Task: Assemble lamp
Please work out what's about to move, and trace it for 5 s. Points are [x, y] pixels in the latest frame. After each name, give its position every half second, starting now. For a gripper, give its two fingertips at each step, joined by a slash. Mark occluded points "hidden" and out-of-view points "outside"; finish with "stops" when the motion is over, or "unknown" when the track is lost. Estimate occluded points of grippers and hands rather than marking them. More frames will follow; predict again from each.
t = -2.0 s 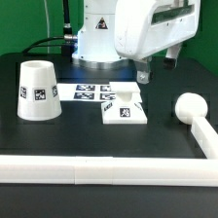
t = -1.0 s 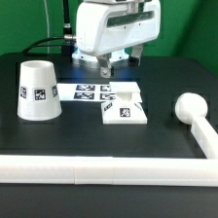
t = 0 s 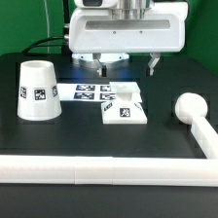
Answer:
white lamp base: [124, 105] [124, 105] [125, 105] [125, 105] [126, 106] [140, 117] [165, 134] [182, 144] [183, 145] [182, 144] [182, 144]
gripper: [106, 75]/[144, 74] [107, 88]/[144, 87] [107, 94]/[143, 93] [111, 94]/[139, 93] [111, 94]/[139, 93] [126, 105]/[156, 104] [151, 124]/[185, 121] [168, 136]/[206, 133] [166, 136]/[209, 133] [153, 120]/[198, 116] [163, 87]/[205, 85]

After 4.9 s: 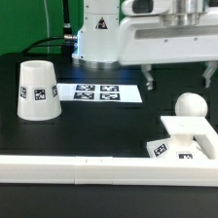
white lamp bulb: [191, 108] [191, 108] [191, 108] [191, 108] [191, 108] [189, 108] [183, 107] [179, 107] [180, 103] [182, 86] [182, 75]
gripper: [156, 91]/[198, 89] [172, 85]/[213, 83] [169, 89]/[209, 88] [173, 92]/[212, 91] [172, 94]/[209, 93] [169, 103]/[206, 102] [167, 110]/[203, 109] [160, 112]/[195, 113] [164, 112]/[193, 113] [163, 95]/[193, 90] [166, 88]/[198, 82]

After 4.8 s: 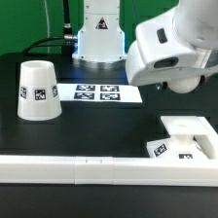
white lamp bulb: [183, 76] [180, 73] [182, 65] [178, 71] [175, 71] [179, 73] [188, 76] [194, 78] [189, 84] [190, 91] [190, 91]
gripper: [165, 85]/[197, 79] [166, 89]/[198, 82] [164, 72]/[201, 66] [159, 74]/[197, 70] [159, 66]/[196, 66] [167, 70]/[200, 72] [176, 72]/[208, 73] [182, 74]/[212, 75] [177, 80]/[208, 81] [179, 87]/[209, 87] [176, 86]/[210, 87]

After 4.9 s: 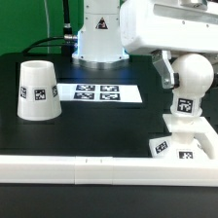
gripper: [179, 86]/[208, 87] [177, 80]/[213, 81] [177, 61]/[214, 63] [178, 70]/[214, 68] [176, 78]/[209, 71] [175, 84]/[208, 76] [175, 83]/[203, 77] [171, 82]/[206, 78] [167, 80]/[210, 80] [169, 78]/[210, 83] [177, 77]/[211, 85]

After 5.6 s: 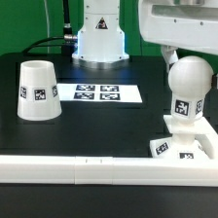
gripper: [177, 75]/[216, 85] [168, 79]/outside [166, 83]/[216, 80] [167, 86]/[208, 78] [178, 88]/[199, 76] [196, 92]/[196, 77] [203, 94]/[188, 78] [199, 93]/[187, 80] [193, 93]/[191, 81] [184, 92]/[204, 83] [178, 90]/[210, 85]

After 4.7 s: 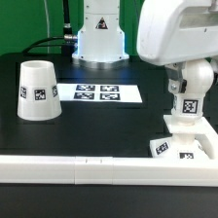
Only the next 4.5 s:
gripper: [181, 91]/[207, 84] [177, 89]/[211, 86] [170, 89]/[213, 90] [168, 87]/[211, 92] [170, 87]/[207, 95] [173, 86]/[197, 97] [171, 84]/[208, 95] [165, 88]/[216, 90] [163, 92]/[216, 87] [166, 96]/[212, 87]

